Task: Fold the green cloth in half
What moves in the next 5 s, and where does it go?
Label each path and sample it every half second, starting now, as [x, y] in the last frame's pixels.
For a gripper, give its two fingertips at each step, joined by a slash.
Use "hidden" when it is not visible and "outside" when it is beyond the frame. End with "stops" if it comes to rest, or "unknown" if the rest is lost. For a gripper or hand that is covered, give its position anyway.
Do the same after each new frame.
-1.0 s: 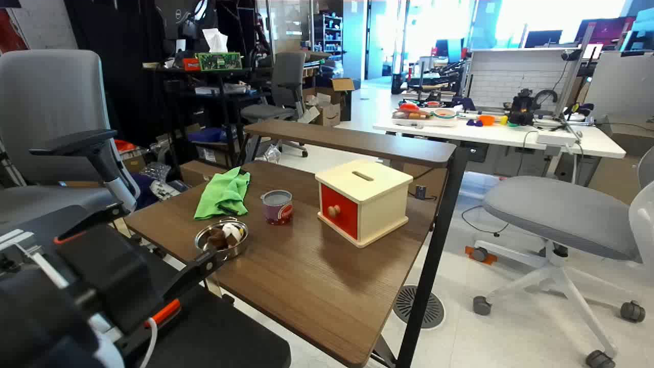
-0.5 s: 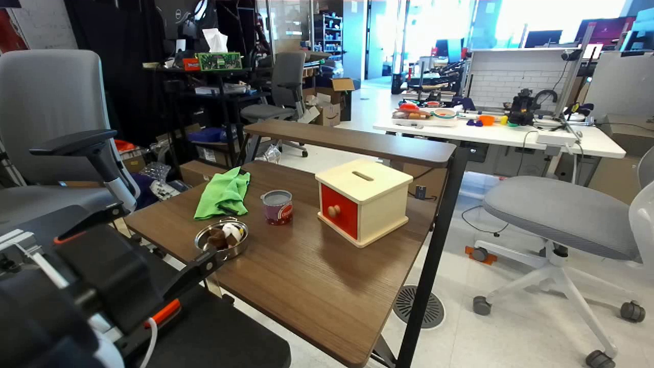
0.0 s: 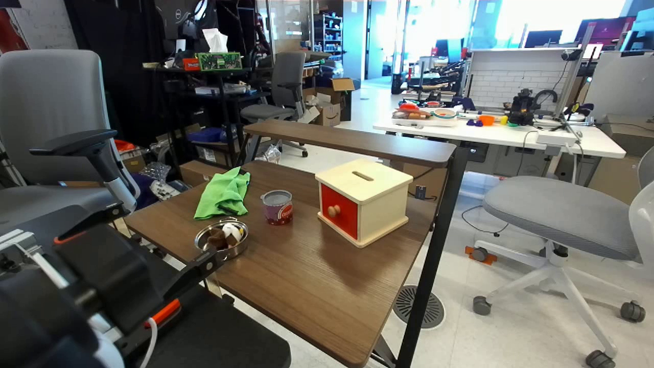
gripper: [130, 10]/[107, 3] [130, 10]/[107, 3] [142, 23]/[128, 16] [182, 96]/[176, 81] [210, 142]/[203, 128] [237, 157]/[229, 146] [243, 167]/[235, 156] [242, 176]/[235, 166] [241, 172]/[238, 169] [241, 163]/[241, 163] [242, 146]/[242, 146]

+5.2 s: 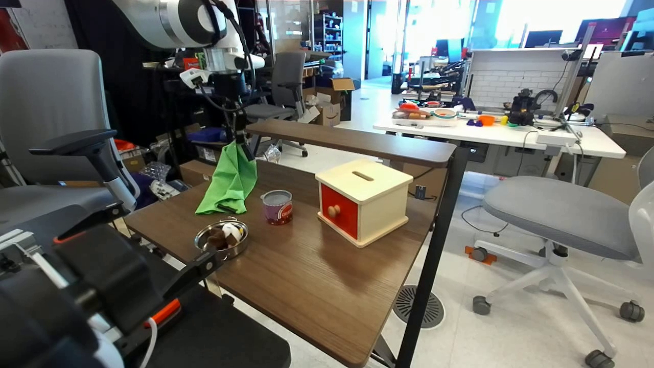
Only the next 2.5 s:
green cloth: [231, 182] [229, 192] [214, 216] [205, 220] [207, 212] [209, 207]
small steel pot: [222, 239] [222, 239] [222, 240] [224, 236] [229, 225] [230, 223]
brown and white plush toy: [223, 237] [223, 237] [222, 237] [223, 231] [230, 218] [232, 218]
gripper: [242, 143]/[241, 143] [224, 155]/[223, 155] [198, 226]/[198, 226] [205, 246]/[205, 245] [220, 224]/[219, 216] [219, 183]/[218, 170]

